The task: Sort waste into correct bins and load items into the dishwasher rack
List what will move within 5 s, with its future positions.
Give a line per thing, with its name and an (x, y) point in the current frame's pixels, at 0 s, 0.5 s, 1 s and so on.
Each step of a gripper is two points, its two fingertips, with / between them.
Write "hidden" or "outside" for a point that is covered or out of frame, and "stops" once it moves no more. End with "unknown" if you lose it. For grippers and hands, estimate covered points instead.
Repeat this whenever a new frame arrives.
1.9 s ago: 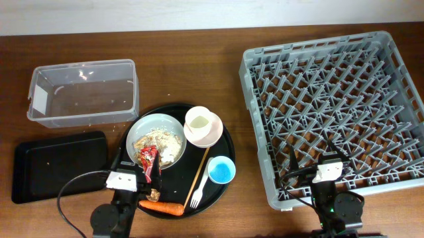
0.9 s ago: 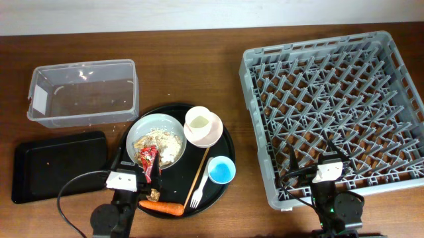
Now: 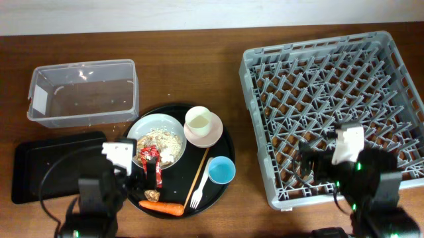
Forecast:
red wrapper: (150, 165) (152, 166) (151, 160) (140, 127) (130, 95) (127, 95) (124, 95) stops
crumpled white tissue: (168, 155) (168, 155) (168, 155) (168, 155) (168, 155) (168, 155) (168, 155) hidden hidden hidden (140, 89)
robot's left gripper: (119, 155)/(154, 159) (133, 167)/(165, 166) (140, 186)/(165, 176) (152, 184)/(152, 184) (128, 126)/(128, 126) (106, 103)/(126, 95) (140, 134)/(158, 129) (154, 155)/(167, 152) (168, 159)/(168, 159) (145, 115)/(145, 115) (106, 94)/(130, 87)

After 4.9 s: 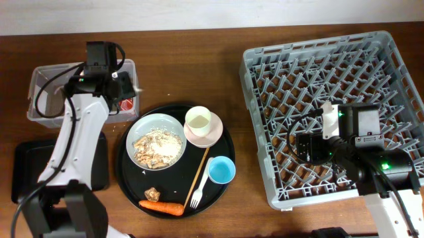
crumpled white tissue: (135, 90) (157, 86) (171, 83) hidden hidden hidden hidden hidden (108, 104) hidden (108, 104)
cream cup: (199, 121) (199, 121) (199, 121) (199, 121) (199, 121) (199, 121) (199, 121) (199, 121) (202, 122) (200, 101) (238, 111)
robot's left gripper: (106, 93)/(127, 86) (106, 95)/(130, 87) (145, 65)/(166, 62) (167, 83)/(185, 81) (172, 87)/(176, 87) (106, 81)/(120, 76) (96, 95)/(121, 86) (155, 107)/(177, 104) (191, 118)/(192, 118) (177, 104)/(177, 104) (230, 105)/(230, 105)
robot's right gripper: (297, 143)/(333, 139) (297, 143)/(333, 139) (297, 143)/(333, 139) (295, 143)/(331, 139) (295, 143)/(331, 140) (296, 144)/(331, 140) (296, 145)/(331, 141) (296, 145)/(331, 141) (296, 145)/(331, 141) (292, 133)/(327, 130) (256, 136)/(274, 110)

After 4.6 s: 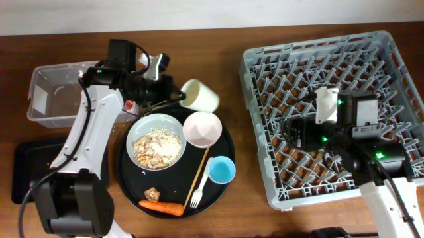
cream cup: (199, 96) (248, 114) (249, 116) (251, 116) (280, 104) (401, 136) (399, 143) (394, 145) (396, 145) hidden hidden
robot's left gripper: (185, 96)/(185, 96) (236, 108)/(236, 108) (239, 110)/(239, 110) (241, 112)/(241, 111) (184, 126)/(199, 124) (138, 118)/(157, 116) (137, 120)/(156, 117) (137, 120)/(156, 118) (146, 126)/(168, 124) (195, 159)/(214, 164) (201, 165)/(209, 166)
robot's right gripper: (284, 124)/(317, 119) (254, 139)/(270, 110) (253, 139)/(263, 115) (253, 134)/(259, 118) (280, 121)/(296, 116) (386, 134)/(403, 148) (390, 141)/(405, 156) (380, 125)/(403, 151) (317, 123)/(348, 130) (308, 129)/(339, 132) (308, 129)/(339, 132)

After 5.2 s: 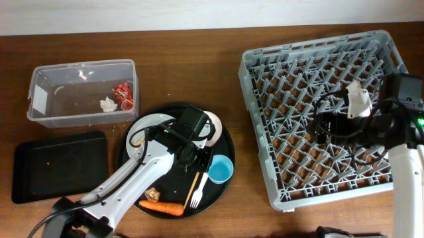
blue cup: (220, 169) (223, 170) (217, 116) (239, 110) (243, 117) (243, 118) (257, 114) (336, 103) (371, 133) (364, 132) (364, 132)
robot's left gripper: (203, 164)/(209, 165) (210, 167)/(210, 167) (199, 113)/(199, 113) (221, 105)/(221, 105) (224, 113)/(224, 113) (224, 114)/(224, 114) (209, 119)/(222, 118) (152, 138)/(178, 135) (149, 138)/(175, 135) (149, 138)/(175, 135) (147, 138)/(180, 135)
robot's right gripper: (308, 129)/(339, 132) (308, 129)/(339, 132) (303, 128)/(333, 128) (266, 138)/(271, 110) (256, 142)/(254, 105) (255, 134)/(253, 112) (258, 127)/(262, 112) (346, 113)/(365, 118) (356, 126)/(389, 141) (350, 126)/(382, 142) (307, 111)/(337, 111)

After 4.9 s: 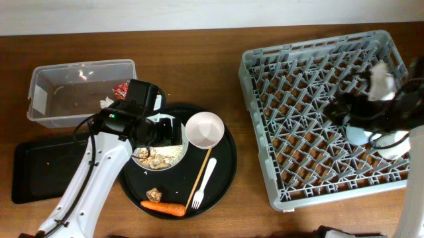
pink bowl: (205, 130) (205, 130) (205, 130) (205, 130) (220, 115) (255, 76) (351, 56) (352, 70) (326, 76) (316, 83) hidden
robot's left gripper: (147, 138)/(180, 135) (119, 150)/(152, 139) (111, 152)/(144, 139) stops
robot's right gripper: (320, 111)/(351, 117) (229, 122)/(251, 111) (219, 128)/(230, 125) (221, 127)/(228, 125) (225, 128)/(225, 128) (265, 79)/(265, 79) (366, 63)/(366, 63) (361, 80)/(361, 80) (309, 90)/(330, 89) (299, 87)/(332, 89) (312, 84)/(352, 89)

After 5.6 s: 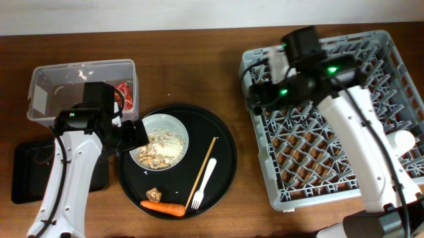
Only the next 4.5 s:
wooden chopstick: (200, 174) (200, 174) (200, 174) (200, 174) (202, 175) (200, 175) (197, 175) (197, 169) (227, 150) (272, 138)
robot's right gripper: (248, 105)/(279, 99) (218, 149)/(249, 142) (194, 178)/(224, 173) (184, 167)/(209, 163) (183, 174)/(208, 173) (195, 176)/(203, 176) (197, 174)/(198, 175) (198, 174)/(198, 174) (219, 142)/(219, 142) (275, 133)/(277, 132)

